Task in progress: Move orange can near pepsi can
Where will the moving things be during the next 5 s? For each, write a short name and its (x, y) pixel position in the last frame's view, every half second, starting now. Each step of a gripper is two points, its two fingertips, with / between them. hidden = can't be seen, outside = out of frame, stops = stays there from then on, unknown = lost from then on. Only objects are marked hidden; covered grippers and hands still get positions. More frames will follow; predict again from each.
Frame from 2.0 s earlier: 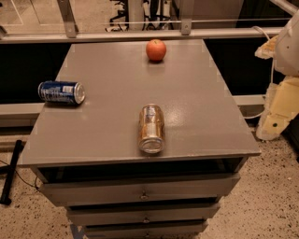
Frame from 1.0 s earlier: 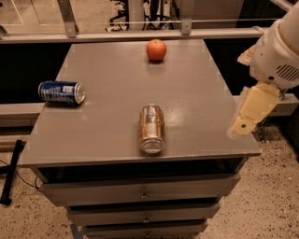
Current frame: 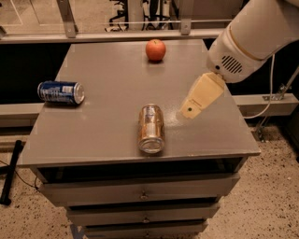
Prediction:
orange can: (151, 129) (151, 129) (151, 129) (151, 129) (151, 129) (151, 129) (151, 129) (150, 130) (148, 129) (149, 120) (151, 101)
robot gripper: (180, 117)/(210, 59) (175, 117)/(206, 60) (152, 119)/(189, 67) (129, 121)/(176, 76) (114, 127)/(175, 91) (115, 130)/(180, 104) (111, 132)/(178, 110) (120, 130)/(164, 112) (127, 125)/(157, 110) (129, 113)/(155, 99) (133, 91)/(152, 81)

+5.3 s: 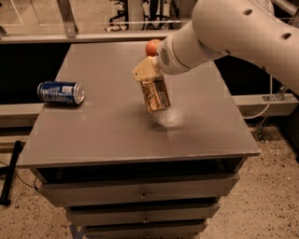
orange can: (153, 88) (149, 78) (147, 74) (142, 69) (134, 56) (117, 54) (101, 57) (94, 63) (91, 65) (91, 68) (92, 70)
robot gripper: (135, 76)/(150, 68) (132, 62)/(144, 54) (130, 57)/(142, 49) (125, 52)/(136, 44) (117, 41)/(128, 34) (100, 39)/(112, 32) (85, 43)/(96, 35) (77, 50)/(90, 41) (74, 56)/(88, 43) (75, 58)/(89, 45) (76, 60)/(90, 47)

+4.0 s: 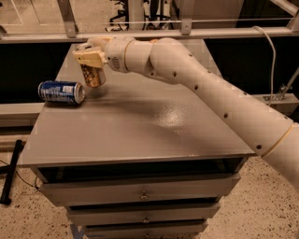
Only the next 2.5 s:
orange can: (91, 65) (91, 68) (92, 70) (93, 72) stops
robot gripper: (74, 56)/(88, 43) (75, 58)/(89, 45) (76, 60)/(90, 47) (78, 64)/(94, 47) (79, 70)/(104, 45) (81, 76)/(114, 43)

